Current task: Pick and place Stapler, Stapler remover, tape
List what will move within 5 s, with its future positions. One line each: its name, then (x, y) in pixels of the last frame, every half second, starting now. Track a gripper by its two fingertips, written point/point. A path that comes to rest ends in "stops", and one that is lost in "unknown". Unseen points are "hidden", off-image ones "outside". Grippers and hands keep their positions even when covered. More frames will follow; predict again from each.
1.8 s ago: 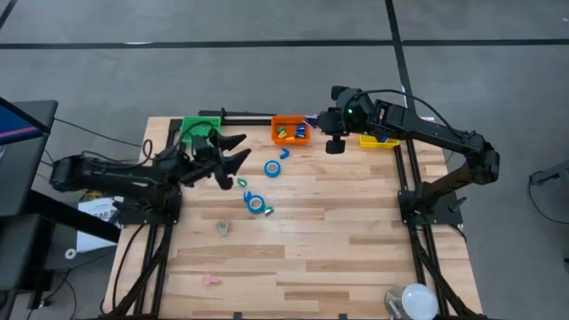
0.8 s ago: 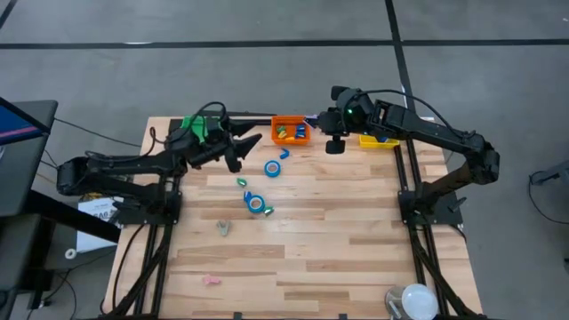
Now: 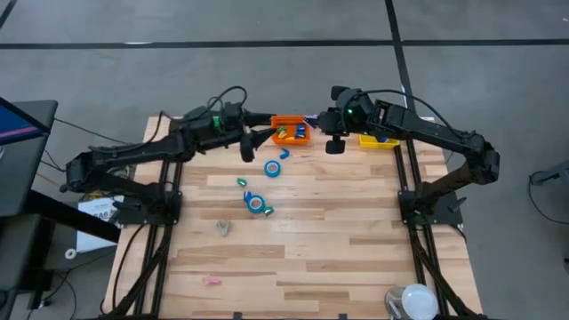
purple staple remover: (312, 122) (312, 122) (312, 122) (311, 123) (309, 127) (308, 132) (308, 132) (308, 132) (308, 132) (308, 132) (303, 125)
robot's left gripper: (272, 117)/(276, 129) (291, 119)/(297, 130) (295, 114)/(301, 125) (296, 114)/(302, 124) (302, 124)/(307, 134) (304, 130)/(310, 141) (302, 131)/(308, 139) (303, 133)/(307, 138) (305, 136)/(305, 136) (305, 136)/(306, 136) (302, 129)/(303, 130)
robot's right gripper: (318, 118)/(318, 118) (318, 118)/(318, 118) (318, 118)/(318, 118) (318, 119)/(318, 119) (314, 127)/(314, 127) (312, 131)/(312, 131) (314, 132)/(314, 132) (314, 132)/(314, 132) (313, 132)/(313, 132) (313, 133)/(313, 131) (312, 136)/(311, 124)

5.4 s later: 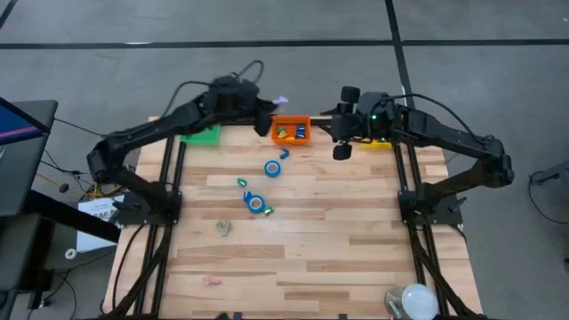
purple staple remover: (280, 100) (237, 89) hidden hidden hidden hidden hidden hidden hidden hidden hidden
robot's left gripper: (276, 105)/(277, 105) (230, 95)/(231, 95) (218, 113)/(219, 113) (208, 122)/(209, 123) (201, 123)/(202, 124) (199, 122)/(203, 123) (200, 122)/(208, 124) (207, 118)/(214, 120) (230, 131)/(235, 136) (243, 151)/(246, 157) (252, 154)/(254, 161)

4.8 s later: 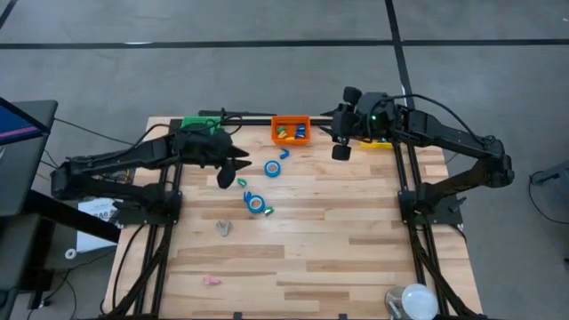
robot's left gripper: (249, 155)/(251, 163) (253, 155)/(254, 163) (255, 163)/(255, 178) (256, 168)/(254, 184) (260, 196)/(254, 212) (259, 205)/(252, 219) (257, 201)/(251, 215) (255, 204)/(251, 214) (254, 209)/(252, 213) (254, 209)/(254, 210) (257, 184)/(256, 186)
robot's right gripper: (319, 127)/(321, 116) (325, 145)/(326, 135) (328, 150)/(330, 140) (324, 155)/(326, 144) (315, 157)/(317, 147) (313, 156)/(315, 145) stops

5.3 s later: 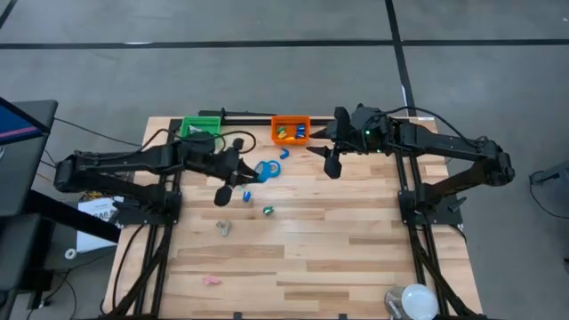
blue tape roll: (262, 172) (272, 162) (281, 152) (287, 147) (286, 147) (286, 147) (286, 146) (286, 146) (287, 145) (290, 144) (308, 133)
robot's left gripper: (261, 179)/(261, 181) (273, 156)/(273, 158) (281, 154)/(280, 155) (284, 154)/(283, 156) (284, 153)/(283, 155) (283, 154)/(283, 156) (283, 154)/(283, 156) (284, 153)/(283, 156) (285, 149)/(283, 158) (268, 131)/(266, 146) (263, 126)/(261, 140)
robot's right gripper: (307, 148)/(310, 137) (302, 135)/(305, 123) (299, 138)/(304, 122) (295, 152)/(298, 135) (290, 155)/(293, 138) (292, 146)/(295, 129) (288, 144)/(292, 128) (290, 138)/(291, 135) (290, 138)/(290, 136) (293, 141)/(293, 139) (306, 124)/(306, 122)

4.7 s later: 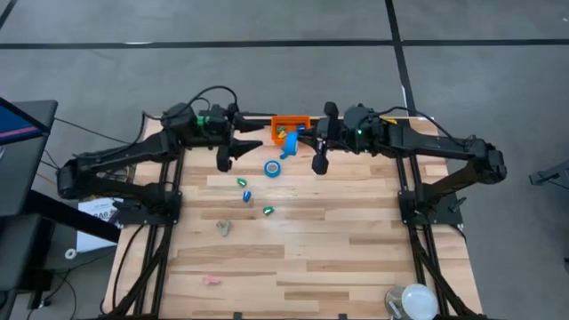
blue tape roll: (291, 143) (319, 126) (347, 116) (365, 117) (373, 123) (377, 132) hidden hidden hidden hidden hidden
robot's left gripper: (263, 127)/(262, 142) (263, 126)/(261, 141) (263, 126)/(261, 141) (263, 126)/(261, 141) (263, 126)/(261, 141) (263, 126)/(261, 141) (263, 127)/(261, 141) (264, 137)/(264, 151) (272, 152)/(271, 168) (274, 162)/(273, 177) (272, 165)/(271, 179)
robot's right gripper: (296, 137)/(296, 135) (321, 117)/(321, 116) (353, 112)/(354, 111) (373, 115)/(375, 114) (385, 119)/(386, 118) (381, 121)/(390, 116) (366, 119)/(376, 114) (342, 136)/(348, 129) (336, 140)/(341, 130) (338, 132)/(344, 123) (331, 136)/(336, 127)

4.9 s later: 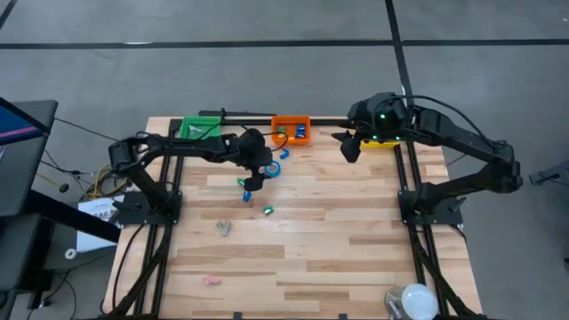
blue tape roll: (272, 168) (272, 168) (272, 168) (271, 170) (271, 170) (272, 168) (273, 157) (271, 136) (278, 137) (286, 140) (290, 140)
robot's left gripper: (272, 164)/(271, 178) (271, 169)/(269, 181) (274, 169)/(272, 181) (274, 168)/(272, 181) (274, 170)/(273, 179) (274, 173)/(273, 177) (277, 162)/(276, 165) (270, 141)/(271, 144) (275, 140)/(275, 143) (283, 144)/(282, 147) (288, 145)/(287, 148)
robot's right gripper: (333, 135)/(338, 126) (331, 136)/(336, 128) (331, 138)/(335, 130) (331, 138)/(336, 131) (330, 142)/(334, 135) (330, 142)/(334, 135) (330, 142)/(334, 135) (325, 136)/(328, 129) (316, 134)/(321, 121) (313, 132)/(318, 117) (297, 147)/(301, 131)

